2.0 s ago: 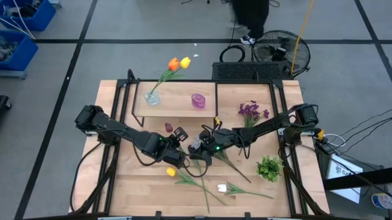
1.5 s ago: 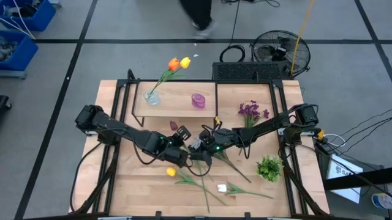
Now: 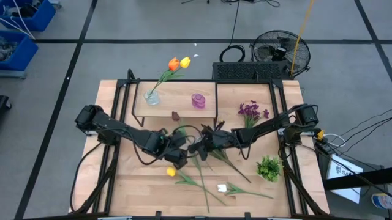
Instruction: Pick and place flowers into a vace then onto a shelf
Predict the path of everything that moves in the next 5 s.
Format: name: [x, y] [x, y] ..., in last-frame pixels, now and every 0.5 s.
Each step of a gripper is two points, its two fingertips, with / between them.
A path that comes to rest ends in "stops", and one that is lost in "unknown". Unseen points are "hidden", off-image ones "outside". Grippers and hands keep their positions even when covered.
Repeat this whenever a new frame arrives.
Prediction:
dark red tulip: [189, 140] [183, 142] [187, 133] [187, 136] [187, 137] [187, 136] [175, 125] [151, 105] [127, 84] [121, 75] [129, 73]
robot's left gripper: [177, 145]/[181, 151] [179, 163]/[182, 165] [177, 148]/[180, 151] [195, 142]/[197, 145] [196, 142]/[199, 145] [196, 141]/[197, 141] [189, 134]/[190, 135] [148, 96]/[148, 97] [126, 75]/[126, 75] [132, 77]/[132, 77] [138, 74]/[138, 74]
robot's right gripper: [190, 147]/[191, 147] [186, 154]/[186, 154] [188, 148]/[188, 148] [187, 152]/[187, 152] [187, 151]/[187, 151] [188, 150]/[188, 150] [188, 153]/[186, 148] [185, 152]/[184, 146] [185, 148]/[184, 143] stops

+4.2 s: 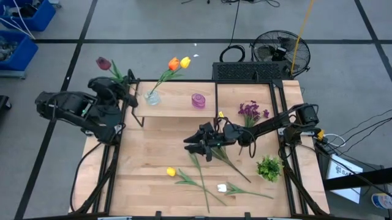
dark red tulip: [117, 75] [124, 74] [132, 73] [140, 72] [147, 74] [153, 75] [158, 74] [161, 73] stops
pale blue flower bunch: [216, 151] [216, 151] [216, 151] [216, 151] [216, 151] [216, 151] [216, 151] [216, 151] [216, 151] [211, 153] [210, 127]
robot's left gripper: [128, 76]/[129, 77] [134, 76]/[135, 76] [142, 74]/[142, 74] [146, 72]/[147, 72] [153, 81]/[154, 82] [150, 76]/[155, 79] [150, 71]/[154, 75] [158, 111]/[158, 116] [167, 127]/[168, 132] [170, 139]/[170, 144] [176, 153]/[177, 159]
robot's right gripper: [184, 147]/[184, 141] [184, 145]/[183, 140] [184, 146]/[183, 140] [184, 146]/[183, 140] [184, 146]/[183, 140] [184, 146]/[183, 140] [194, 150]/[191, 143] [219, 156]/[222, 150] [222, 158]/[225, 152] [223, 159]/[223, 158] [204, 134]/[204, 134]

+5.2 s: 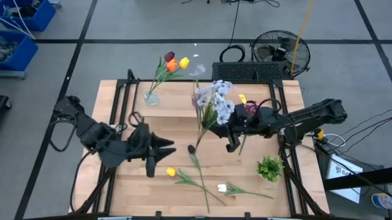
pale blue flower bunch: [211, 108] [205, 110] [198, 112] [191, 115] [191, 113] [193, 112] [193, 110] [193, 111] [163, 98] [118, 78] [111, 75]
robot's left gripper: [175, 143]/[177, 150] [185, 134]/[189, 141] [185, 135]/[188, 142] [192, 134]/[194, 142] [189, 137]/[191, 144] [192, 137]/[193, 144] [196, 133]/[197, 140] [196, 135]/[196, 136] [176, 124]/[176, 124] [135, 83]/[135, 83] [130, 83]/[131, 83]
robot's right gripper: [202, 123]/[202, 122] [183, 130]/[183, 130] [184, 128]/[184, 128] [184, 127]/[184, 127] [190, 133]/[190, 133] [189, 129]/[189, 129] [188, 126]/[188, 126] [188, 128]/[186, 126] [188, 136]/[184, 129] [188, 142]/[184, 136] [188, 142]/[184, 136]

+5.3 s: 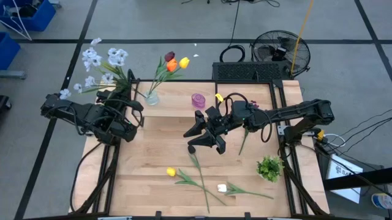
pale blue flower bunch: [107, 73] [104, 69] [110, 68] [117, 70] [130, 69] [136, 67] [135, 66] [143, 70] [144, 77] [144, 78] [136, 81]
robot's left gripper: [130, 83]/[131, 83] [128, 78]/[129, 78] [134, 78]/[134, 78] [138, 81]/[140, 82] [147, 83]/[148, 83] [148, 84]/[154, 86] [145, 83]/[152, 86] [147, 86]/[153, 89] [144, 87]/[150, 90] [146, 92]/[151, 96] [141, 101]/[145, 106]
robot's right gripper: [188, 142]/[184, 136] [188, 142]/[184, 136] [188, 142]/[184, 136] [188, 142]/[184, 136] [188, 142]/[184, 136] [188, 142]/[184, 136] [188, 142]/[184, 136] [188, 142]/[184, 136] [190, 152]/[188, 147] [196, 156]/[196, 150] [210, 151]/[212, 146]

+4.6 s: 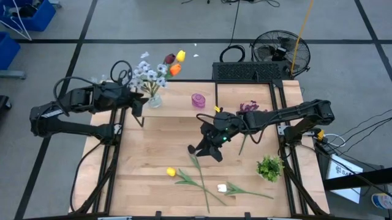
pale blue flower bunch: [144, 78] [135, 82] [132, 83] [130, 84] [127, 84] [120, 85] stops
purple flower bunch: [250, 121] [250, 121] [250, 121] [250, 121] [250, 121] [250, 121] [250, 121] [248, 120] [248, 111] [271, 84] [240, 72]
robot's left gripper: [144, 94]/[149, 98] [140, 100]/[144, 104] [140, 97]/[144, 101] [139, 91]/[142, 95] [120, 77]/[121, 83] [96, 65]/[93, 73] [86, 61]/[80, 70] [86, 61]/[79, 68] [86, 61]/[80, 69] [88, 60]/[83, 69] [94, 57]/[90, 66]
robot's right gripper: [196, 156]/[196, 150] [216, 146]/[218, 141] [212, 137]/[215, 133] [187, 133]/[188, 128] [189, 138]/[189, 133] [225, 136]/[229, 132] [248, 127]/[253, 126] [245, 122]/[250, 122] [242, 121]/[242, 121] [263, 85]/[263, 85] [219, 78]/[220, 78]

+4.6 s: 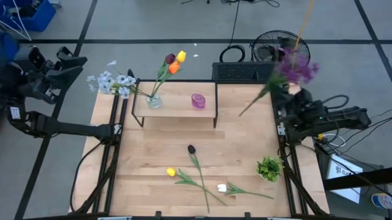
purple flower bunch: [284, 76] [230, 71] [197, 68] [195, 68] [193, 70] [191, 71] [190, 75] stops
robot's left gripper: [89, 58]/[85, 67] [94, 57]/[90, 66] [115, 84]/[111, 95] [136, 93]/[133, 104] [138, 93]/[134, 104] [138, 92]/[134, 103] [138, 92]/[134, 103] [138, 92]/[135, 103] [139, 93]/[136, 103] [152, 113]/[147, 123] [150, 154]/[146, 164]
robot's right gripper: [267, 83]/[267, 83] [212, 74]/[212, 73] [194, 69]/[195, 69] [193, 71]/[193, 71] [194, 70]/[194, 70] [193, 75]/[195, 71] [191, 81]/[195, 76] [200, 74]/[204, 68] [202, 141]/[202, 133] [199, 154]/[201, 149] [196, 157]/[199, 153]

